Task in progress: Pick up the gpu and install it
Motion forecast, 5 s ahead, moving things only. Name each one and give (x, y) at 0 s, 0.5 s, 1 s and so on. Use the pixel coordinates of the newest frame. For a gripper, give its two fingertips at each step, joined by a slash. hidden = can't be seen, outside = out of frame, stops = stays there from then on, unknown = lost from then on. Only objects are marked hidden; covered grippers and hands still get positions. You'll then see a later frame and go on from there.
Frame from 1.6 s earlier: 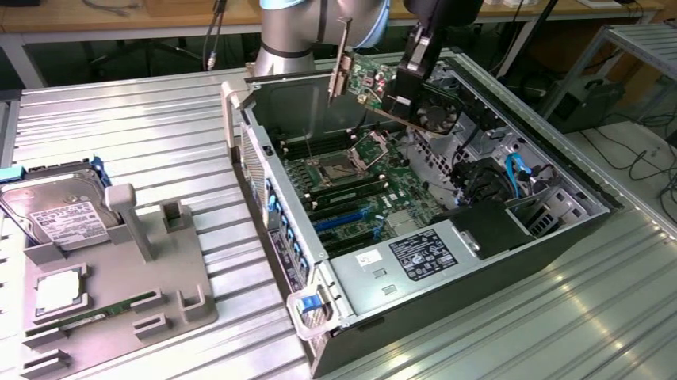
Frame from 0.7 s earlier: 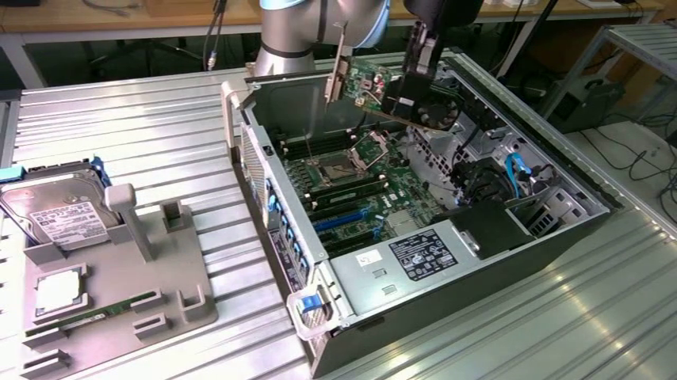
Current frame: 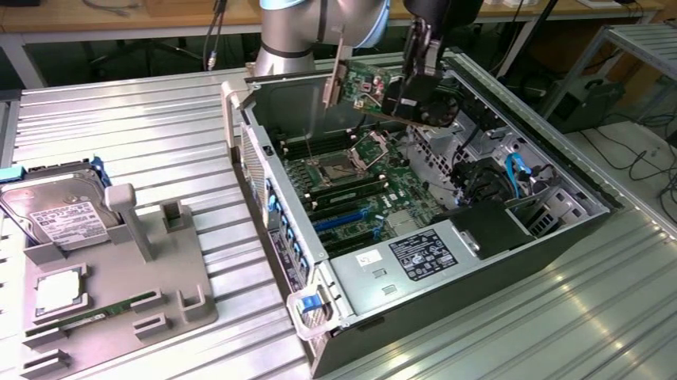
green graphics card with fan: (391, 94) (391, 95) (390, 97) (390, 99) (389, 101) (389, 103) (388, 105) (386, 110) (385, 114) (383, 119) (381, 124)
gripper: (402, 107)/(402, 116) (401, 106)/(402, 116) (400, 106)/(402, 116) (400, 107)/(404, 116) (399, 107)/(404, 117) (398, 108)/(404, 117) (400, 109)/(407, 118) (398, 114)/(405, 123) (396, 117)/(402, 126) (392, 122)/(399, 131) (389, 128)/(395, 137)

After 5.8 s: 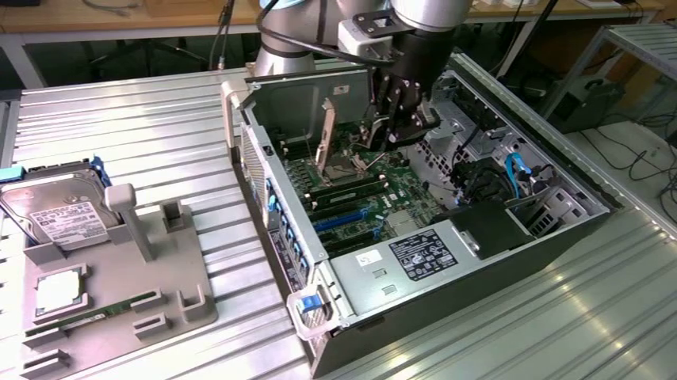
green graphics card with fan: (373, 133) (369, 140) (365, 148) (360, 155) (357, 162) (357, 168) (355, 173) (354, 178) (353, 181) (352, 184) (350, 187)
gripper: (381, 138)/(387, 147) (375, 145)/(381, 154) (372, 151)/(378, 160) (367, 157)/(373, 166) (365, 164)/(371, 173) (364, 168)/(370, 178) (364, 176)/(369, 186) (361, 181)/(366, 190) (359, 184)/(365, 193) (359, 186)/(364, 195) (358, 189)/(363, 198)

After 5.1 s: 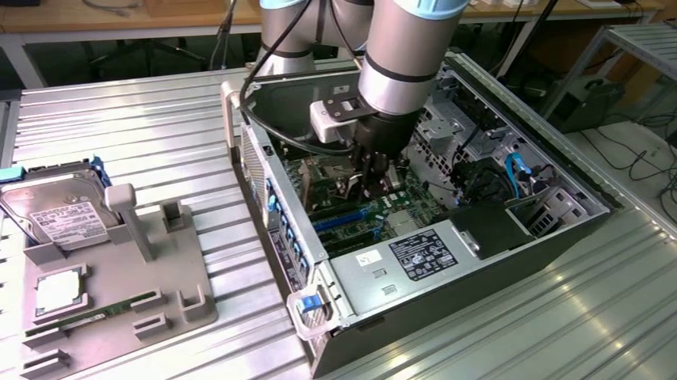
green graphics card with fan: (350, 188) (347, 191) (345, 195) (344, 197) (342, 199) (340, 200) (339, 202) (336, 204) stops
gripper: (359, 190)/(364, 199) (356, 193)/(361, 202) (356, 196)/(361, 206) (356, 200)/(361, 209) (353, 201)/(358, 211) (352, 202)/(357, 211) (351, 202)/(355, 212) (348, 203)/(352, 213) stops

